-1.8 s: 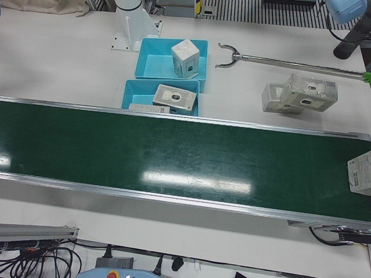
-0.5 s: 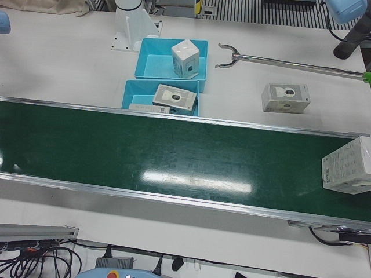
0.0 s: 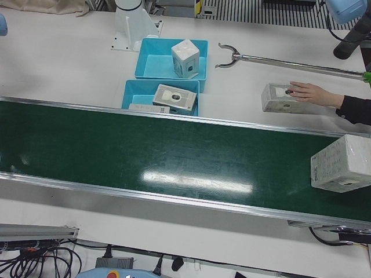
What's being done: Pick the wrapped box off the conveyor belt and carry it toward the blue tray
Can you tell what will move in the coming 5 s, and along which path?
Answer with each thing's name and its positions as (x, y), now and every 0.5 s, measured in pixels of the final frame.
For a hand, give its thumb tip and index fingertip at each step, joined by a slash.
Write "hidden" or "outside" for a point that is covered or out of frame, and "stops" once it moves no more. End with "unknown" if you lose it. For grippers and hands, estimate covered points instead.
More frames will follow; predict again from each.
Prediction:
large wrapped white box: (343, 163) (335, 162) (326, 160) (314, 159) (299, 158) (285, 156) (273, 154) (261, 153) (249, 152) (237, 150) (226, 149)
wrapped grey-white box: (285, 98) (313, 114) (341, 130) (355, 137) (358, 137) stops
wrapped box with barcode: (149, 112) (149, 112) (149, 112) (149, 112) (149, 112) (149, 112) (149, 111) (157, 91) (167, 65) (215, 67) (282, 91)
metal reacher with green handle: (296, 66) (296, 66) (296, 66) (295, 69) (293, 75) (288, 82) (266, 94) (264, 83) (269, 65) (293, 65) (323, 78)
human hand: (293, 86)/(288, 89) outside outside outside outside outside (365, 78)/(355, 97) outside outside outside outside

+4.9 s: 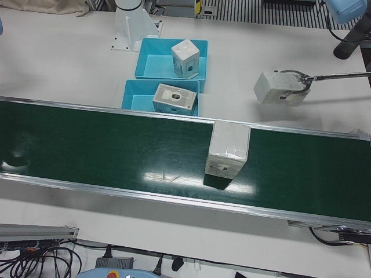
large wrapped white box: (228, 149) (215, 148) (202, 146) (191, 145) (180, 144) (167, 143) (155, 141) (144, 140) (134, 139) (123, 138) (111, 136)
wrapped box with barcode: (282, 89) (284, 104) (286, 119) (287, 123) stops
wrapped grey-white box: (174, 101) (174, 101) (174, 101) (173, 102) (198, 105) (245, 109) (291, 113) (302, 114) stops
small wrapped white box: (185, 58) (185, 58) (185, 58) (185, 58) (185, 58) (185, 58) (185, 58) (200, 51) (218, 40) (248, 48) (288, 70)
metal reacher with green handle: (327, 78) (303, 78) (280, 79) (272, 83) (274, 78) (281, 66) (287, 54) (291, 46) (294, 38) (295, 40) (295, 48)

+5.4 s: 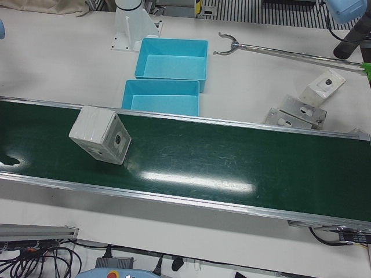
large wrapped white box: (101, 135) (90, 133) (79, 132) (68, 131) (57, 130) (48, 129) (38, 127) (30, 126) (25, 121) (26, 95) (28, 70)
black and white robot hand: outside outside outside outside outside outside (12, 87)/(3, 140) (12, 87)/(5, 140) (13, 83)/(7, 136) (11, 58)/(7, 107) (9, 34)/(8, 78)

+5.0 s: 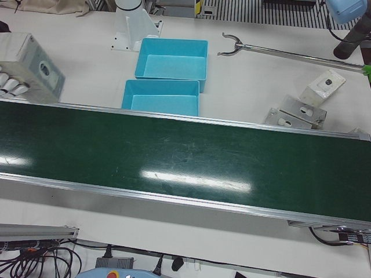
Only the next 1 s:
large wrapped white box: (28, 68) (78, 72) (118, 76)
black and white robot hand: (9, 32)/(8, 76) (58, 45)/(63, 78) (97, 56)/(108, 80)

